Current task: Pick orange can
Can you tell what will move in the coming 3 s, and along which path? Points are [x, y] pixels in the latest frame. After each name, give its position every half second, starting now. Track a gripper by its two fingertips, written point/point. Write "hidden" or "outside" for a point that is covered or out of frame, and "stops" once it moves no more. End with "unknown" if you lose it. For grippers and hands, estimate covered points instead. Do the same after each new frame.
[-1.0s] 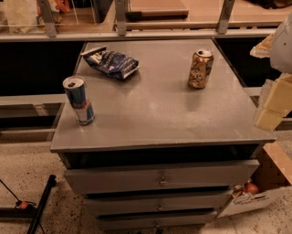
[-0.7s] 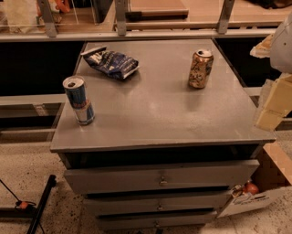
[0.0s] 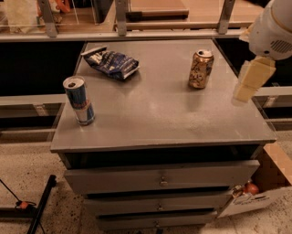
robot gripper: [237, 104]/[235, 92] [228, 88]/[227, 78] [222, 82]/[223, 72] [210, 79]/[211, 69] [200, 78]/[201, 67] [193, 74]/[195, 62] [192, 68]/[194, 59]

